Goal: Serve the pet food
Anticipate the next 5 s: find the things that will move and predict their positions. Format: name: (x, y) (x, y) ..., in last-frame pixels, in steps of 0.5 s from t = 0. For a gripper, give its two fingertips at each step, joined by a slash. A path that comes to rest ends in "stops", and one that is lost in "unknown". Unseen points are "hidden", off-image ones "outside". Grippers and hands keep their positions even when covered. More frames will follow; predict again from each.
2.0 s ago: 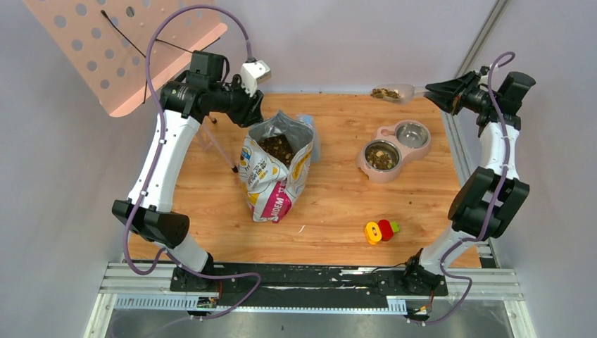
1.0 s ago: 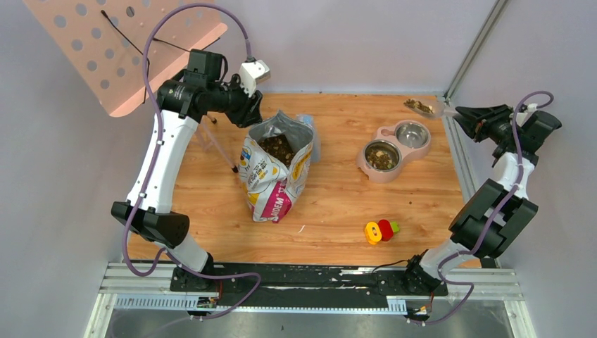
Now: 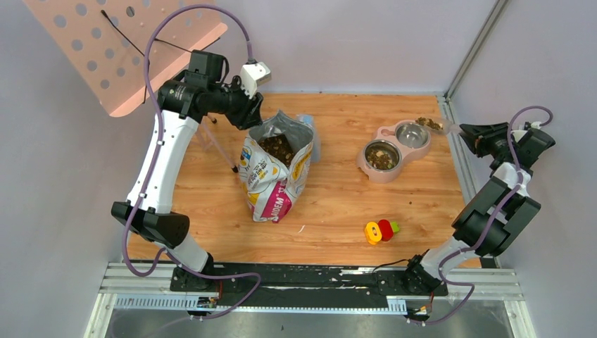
clear plastic scoop: (439, 126) (438, 137) (431, 136) (425, 133) (420, 129) (375, 86) (304, 130) (289, 143) (280, 149) hidden hidden
robot's left gripper: (256, 115)/(262, 123) (255, 116)/(261, 124) (254, 119)/(261, 127) (254, 121)/(261, 130) (256, 123)/(262, 132) (256, 124)/(263, 131) (259, 125)/(264, 128) (263, 127)/(263, 127) stops
robot's right gripper: (463, 125)/(462, 130) (460, 133)/(461, 138) (445, 126)/(448, 130) (429, 121)/(435, 123) (431, 111)/(438, 111) (394, 80)/(399, 79) (320, 119)/(322, 114) (296, 126)/(299, 120) (285, 142)/(287, 136) (284, 151)/(286, 145) (284, 156)/(286, 151)

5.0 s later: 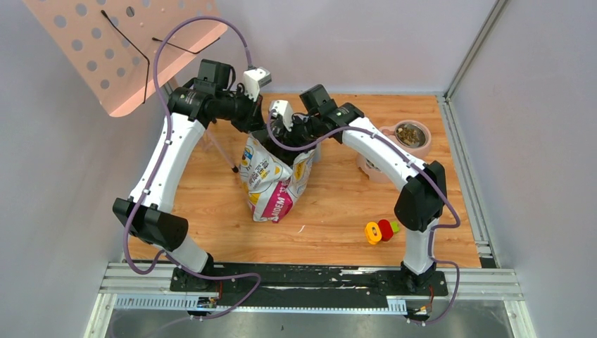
clear plastic scoop: hidden (278, 149) (278, 148) (278, 145) (280, 141) (288, 139) (291, 137) (294, 135) stops
robot's left gripper: (266, 128)/(266, 128) (266, 128)/(266, 128) (266, 128)/(266, 128) (266, 128)/(266, 128) (266, 128)/(266, 128) (265, 128)/(265, 128) (264, 129)/(264, 129) (254, 121)/(259, 128) (243, 99)/(255, 115) (240, 85)/(253, 102) (241, 88)/(254, 104)
robot's right gripper: (284, 156)/(286, 151) (283, 153)/(285, 150) (280, 152)/(283, 150) (288, 129)/(291, 130) (294, 120)/(297, 121) (307, 118)/(308, 121) (312, 112)/(313, 116) (318, 111)/(318, 115) stops

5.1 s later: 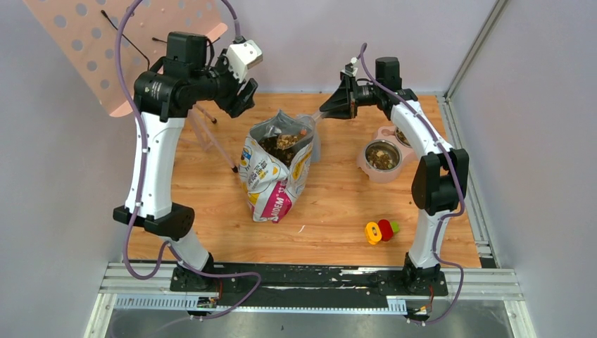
clear plastic scoop: (296, 135) (296, 136) (298, 136) (309, 129) (327, 115) (352, 116) (378, 117) (403, 120) (418, 128) (428, 133) (432, 136)
robot's left gripper: (241, 87)/(254, 104) (235, 90)/(249, 107) (241, 86)/(254, 103) (242, 87)/(255, 104) (241, 94)/(254, 110) (248, 96)/(260, 111) stops
robot's right gripper: (320, 110)/(320, 114) (320, 110)/(320, 115) (323, 109)/(323, 113) (332, 104)/(332, 109) (351, 93)/(350, 98) (389, 95)/(387, 100) (412, 107)/(410, 112) (433, 112)/(431, 117) (446, 125)/(445, 130) (455, 131)/(455, 136) (455, 135)/(456, 140)

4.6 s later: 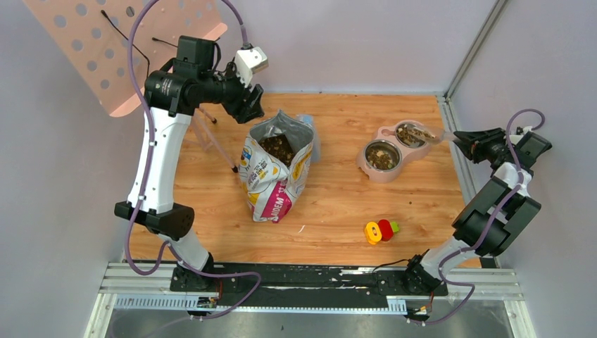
clear plastic scoop: (430, 134) (433, 137) (430, 136) (434, 133) (412, 138) (352, 160) (345, 179) (345, 191) stops
robot's left gripper: (252, 98)/(263, 113) (249, 100)/(261, 116) (250, 101)/(261, 117) (251, 103)/(262, 119) (250, 106)/(261, 122) (248, 107)/(259, 124) (246, 107)/(258, 124) (247, 108)/(258, 124) (249, 115)/(261, 128) (240, 124)/(255, 135) (263, 159)/(271, 175)
robot's right gripper: (456, 132)/(456, 137) (454, 133)/(456, 138) (442, 127)/(446, 131) (451, 122)/(457, 125) (436, 116)/(442, 118) (352, 169)/(355, 163) (346, 188)/(347, 182) (351, 226)/(348, 207) (349, 225)/(349, 202) (309, 136)/(319, 116) (291, 127)/(301, 113)

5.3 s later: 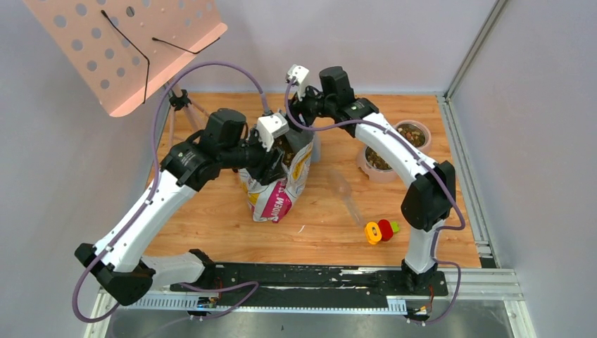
printed pet food bag: (276, 166) (276, 166) (276, 166) (276, 166) (277, 166) (275, 163) (276, 161) (279, 162) (275, 166) (268, 176) (267, 177)
robot's left gripper: (277, 162)/(287, 174) (292, 163)/(300, 171) (291, 162)/(299, 170) (284, 168)/(294, 183) (299, 174)/(301, 176) (280, 169)/(280, 169) (222, 153)/(230, 161) (259, 164)/(270, 184) (255, 170)/(255, 170) (236, 186)/(236, 186) (232, 185)/(232, 185)
robot's right gripper: (282, 123)/(290, 111) (281, 118)/(285, 115) (281, 114)/(282, 113) (281, 113)/(281, 113) (283, 112)/(283, 111) (285, 110)/(285, 110) (304, 124)/(305, 124) (301, 123)/(302, 122) (300, 121)/(301, 121) (291, 108)/(300, 99) (308, 132)/(307, 114)

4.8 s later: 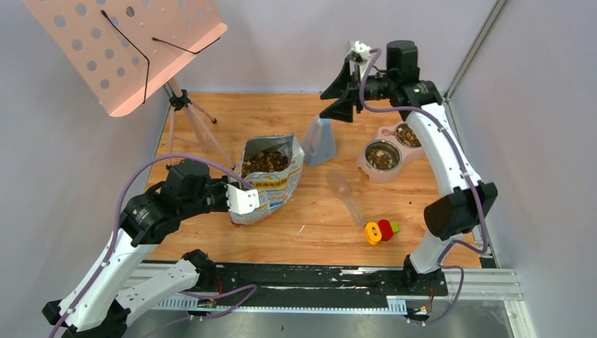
printed pet food bag: (267, 177) (266, 177) (267, 178) (280, 184) (273, 189) (270, 191) (270, 190) (278, 191) (281, 192) stops
robot's left gripper: (232, 185)/(232, 185) (232, 183)/(232, 183) (226, 176)/(226, 176) (226, 170)/(226, 170) (227, 175)/(227, 175) (229, 171)/(229, 171) (228, 172)/(228, 172) (229, 178)/(229, 178) (245, 167)/(249, 187) (252, 175)/(253, 180) (254, 184)/(254, 184)
robot's right gripper: (319, 115)/(319, 98) (293, 151)/(288, 132) (289, 150)/(289, 149) (326, 147)/(326, 146) (333, 152)/(333, 143) (316, 184)/(312, 159) (299, 173)/(299, 172) (320, 156)/(320, 155) (322, 155)/(322, 154) (322, 156)/(322, 154) (295, 171)/(291, 150)

